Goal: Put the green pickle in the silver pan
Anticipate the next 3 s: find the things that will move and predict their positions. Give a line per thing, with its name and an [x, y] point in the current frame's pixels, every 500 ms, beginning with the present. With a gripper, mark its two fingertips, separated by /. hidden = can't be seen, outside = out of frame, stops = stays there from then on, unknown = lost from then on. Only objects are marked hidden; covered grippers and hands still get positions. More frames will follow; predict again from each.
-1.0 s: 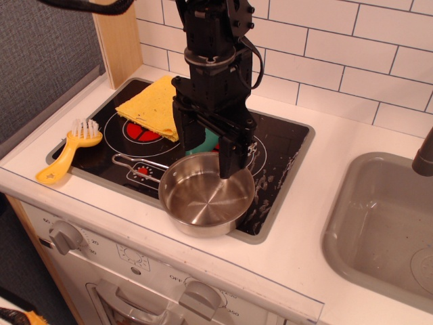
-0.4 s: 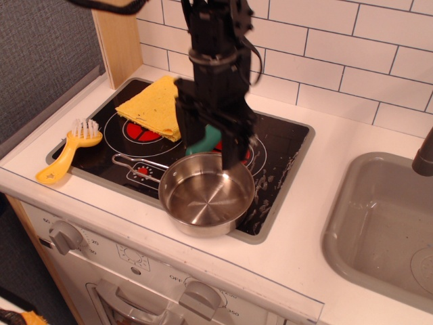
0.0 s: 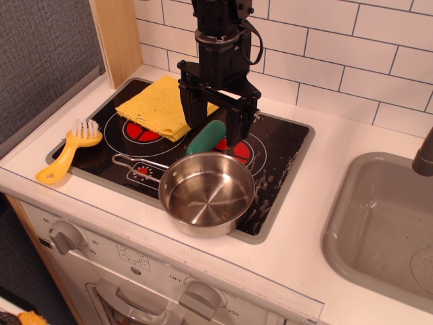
green pickle: [206, 139] [206, 140] [208, 142] [222, 116] [224, 137] [189, 191] [189, 204]
black robot gripper: [194, 127]/[233, 146] [194, 139]/[229, 154] [196, 146]/[220, 156] [212, 115]/[235, 127] [213, 137]/[238, 152] [178, 192]/[201, 208] [173, 204]/[199, 225]

